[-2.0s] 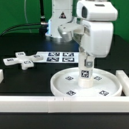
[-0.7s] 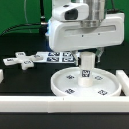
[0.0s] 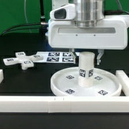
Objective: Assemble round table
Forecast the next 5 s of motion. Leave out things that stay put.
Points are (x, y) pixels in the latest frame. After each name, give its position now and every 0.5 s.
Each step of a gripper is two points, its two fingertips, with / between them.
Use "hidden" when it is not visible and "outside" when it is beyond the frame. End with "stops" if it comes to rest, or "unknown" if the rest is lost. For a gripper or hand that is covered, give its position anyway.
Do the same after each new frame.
gripper: (79, 63)/(95, 64) (82, 62)/(94, 65) (84, 62)/(93, 66) (79, 62)/(97, 66) (77, 63)/(100, 64) (76, 64)/(100, 62) (82, 66)/(100, 61) (83, 67)/(96, 60) (88, 68)/(90, 60) (91, 68)/(86, 60) (89, 67)/(85, 61)

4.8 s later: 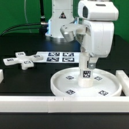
gripper: (91, 68)/(85, 60) (89, 67)/(85, 62) (85, 66)/(89, 61) (82, 65)/(91, 62) (80, 64)/(94, 62) (75, 62)/(97, 60) (64, 51)/(85, 48) (64, 51)/(84, 49) (31, 49)/(51, 45) (28, 51)/(47, 48) (13, 52)/(32, 49)

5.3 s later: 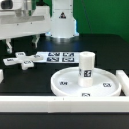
gripper: (13, 53)/(31, 49) (16, 52)/(31, 48) (20, 55)/(31, 49) (20, 57)/(29, 50) (21, 58)/(29, 51) (20, 60)/(29, 53) (20, 62)/(28, 54) (20, 61)/(28, 54) (19, 61)/(28, 54) (18, 62)/(27, 54) (19, 64)/(27, 57)

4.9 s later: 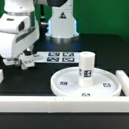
white cross-shaped table base: (23, 60) (24, 60) (34, 57) (60, 48) (72, 43) (76, 41) (82, 40) (88, 40) (89, 41) (88, 43) (86, 46)
gripper: (18, 64)/(27, 56) (20, 64)/(26, 57) (24, 63)/(29, 57) (52, 52)/(59, 47) (67, 45)/(74, 41) (77, 42)/(83, 37) (80, 42)/(85, 37) (90, 42)/(93, 37) (88, 43)/(91, 38) (86, 45)/(89, 40) (87, 48)/(90, 42)

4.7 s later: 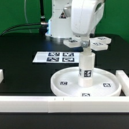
white cylindrical table leg: (87, 66) (85, 65) (84, 65) (84, 65) (84, 65) (84, 65) (86, 64) (86, 64) (86, 65) (86, 65) (86, 66)
white cross-shaped table base: (87, 44) (86, 47) (85, 49) (85, 49) (85, 49) (85, 49) (88, 49) (87, 49) (87, 49) (87, 49) (87, 50)
gripper: (86, 46)/(90, 41) (85, 50)/(89, 45) (83, 52)/(87, 46) (83, 52)/(87, 46) (83, 51)/(88, 46) (79, 51)/(92, 47) (80, 49)/(96, 48) (80, 48)/(96, 49) (82, 48)/(94, 51) (83, 48)/(93, 51) (86, 48)/(88, 52)

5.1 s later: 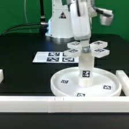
gripper: (87, 48)/(87, 52) (89, 48)/(86, 53) (90, 37)/(89, 41) (89, 37)/(102, 40) (86, 39)/(107, 39) (83, 40)/(109, 38) (83, 42)/(106, 37) (86, 46)/(99, 39) (87, 47)/(94, 40) (86, 51)/(89, 43) (85, 55)/(88, 46)

